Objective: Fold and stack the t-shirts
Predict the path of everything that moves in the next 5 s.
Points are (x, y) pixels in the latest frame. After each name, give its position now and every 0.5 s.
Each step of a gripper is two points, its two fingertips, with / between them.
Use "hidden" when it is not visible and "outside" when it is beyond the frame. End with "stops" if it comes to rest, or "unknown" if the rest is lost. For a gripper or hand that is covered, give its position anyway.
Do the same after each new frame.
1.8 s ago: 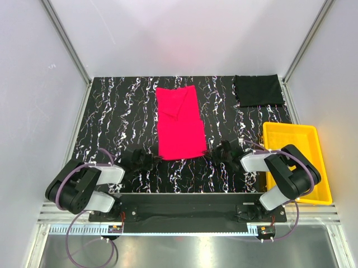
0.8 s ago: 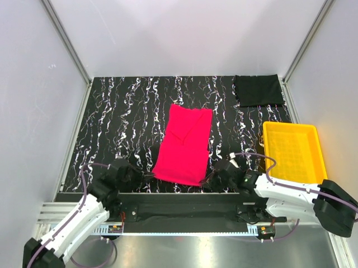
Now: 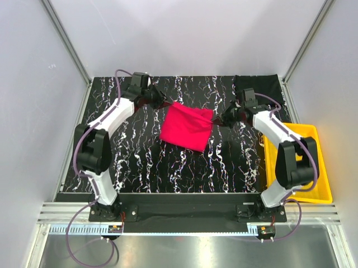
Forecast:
red t-shirt: (187, 127) (186, 120) (187, 118) (187, 118) (187, 122) (187, 127) (187, 129) (187, 129) (187, 129) (187, 128) (185, 125)
left gripper: (172, 103)/(172, 104) (172, 96)/(171, 98) (166, 88)/(161, 92) (170, 105)/(162, 110) (169, 109)/(162, 114) (168, 109)/(161, 113) (169, 110)/(163, 114) (171, 112)/(165, 115) (170, 112)/(167, 115) (169, 109)/(168, 110) (168, 103)/(167, 104)
right gripper: (212, 120)/(213, 122) (210, 110)/(210, 112) (219, 98)/(225, 105) (208, 115)/(217, 120) (206, 114)/(215, 118) (207, 108)/(215, 113) (207, 107)/(214, 112) (204, 109)/(212, 113) (204, 110)/(208, 113) (204, 109)/(206, 110) (204, 105)/(205, 107)

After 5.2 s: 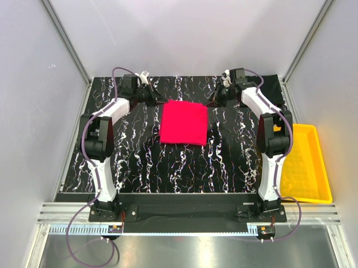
red t-shirt: (184, 123) (183, 116) (184, 112) (185, 113) (180, 117) (169, 128) (165, 133) stops
left gripper: (168, 100)/(167, 102) (169, 92)/(168, 95) (165, 89)/(161, 93) (159, 108)/(152, 113) (163, 136)/(154, 140) (164, 134)/(155, 138) (182, 134)/(172, 134) (186, 131)/(177, 130) (188, 133)/(180, 132) stops
right gripper: (204, 104)/(205, 106) (204, 99)/(206, 101) (207, 94)/(210, 98) (207, 93)/(213, 97) (202, 107)/(206, 111) (194, 134)/(197, 138) (195, 144)/(202, 149) (188, 142)/(193, 147) (188, 137)/(191, 141) (188, 135)/(191, 139) (189, 130)/(192, 136)

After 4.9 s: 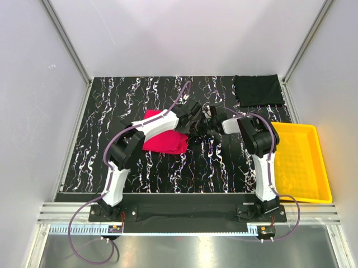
red t-shirt: (165, 133) (165, 133) (167, 132) (169, 132) (169, 132) (169, 132) (169, 132) (170, 132) (171, 132) (172, 131) (174, 135)
left gripper: (188, 133)/(181, 132) (187, 133)/(181, 131) (188, 129)/(184, 129) (189, 130)/(185, 129) (187, 128)/(179, 127) (186, 136)/(176, 135) (188, 143)/(179, 143) (189, 150)/(184, 150) (181, 141)/(175, 142) (159, 126)/(149, 130) (159, 149)/(151, 153)
right gripper: (189, 130)/(192, 136) (188, 132)/(192, 137) (187, 131)/(191, 137) (189, 131)/(192, 136) (196, 130)/(199, 135) (192, 117)/(197, 120) (188, 118)/(192, 121) (186, 119)/(189, 121) (191, 113)/(195, 116) (203, 119)/(212, 126) (209, 143)/(220, 151)

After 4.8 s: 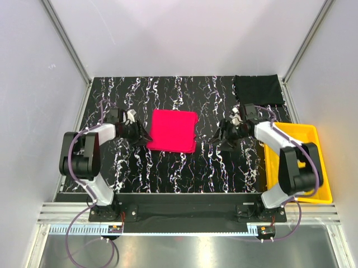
red t-shirt: (172, 131) (177, 145) (184, 159) (183, 158) (184, 155) (183, 155) stops
left gripper: (152, 140)/(144, 145) (172, 166)/(166, 168) (187, 178)/(178, 178) (185, 174)/(176, 174) (181, 172)/(172, 175) (190, 173)/(184, 182) (191, 175)/(185, 183) (192, 177)/(187, 184) (192, 177)/(187, 183) (192, 175)/(187, 180) (191, 173)/(187, 178)
right gripper: (209, 142)/(220, 149) (208, 146)/(220, 156) (207, 151)/(217, 163) (202, 155)/(213, 165) (202, 144)/(213, 152) (213, 142)/(223, 153) (213, 146)/(224, 157) (213, 150)/(225, 161) (210, 152)/(221, 163) (202, 154)/(212, 166) (196, 154)/(205, 166)

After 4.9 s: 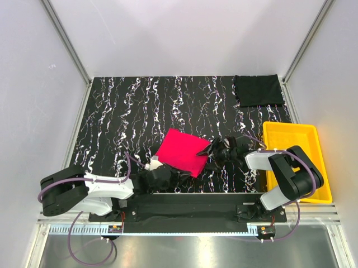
red t-shirt: (182, 152) (181, 153) (180, 154) (193, 148) (220, 129) (244, 109) (251, 99) (255, 91) (257, 86) (259, 86) (259, 89)
left gripper: (191, 173)/(187, 178) (189, 174)/(186, 178) (187, 175)/(185, 179) (187, 163)/(181, 170) (183, 159)/(174, 165) (174, 160)/(165, 163) (170, 159)/(162, 160) (171, 159)/(163, 159) stops
right gripper: (196, 155)/(205, 167) (196, 151)/(205, 160) (197, 148)/(203, 151) (208, 137)/(211, 140) (230, 114)/(233, 116) (251, 91)/(253, 93) (258, 80)/(260, 83) (261, 73)/(263, 76) (263, 70)/(265, 73) (265, 71)/(267, 74) (264, 74)/(270, 77)

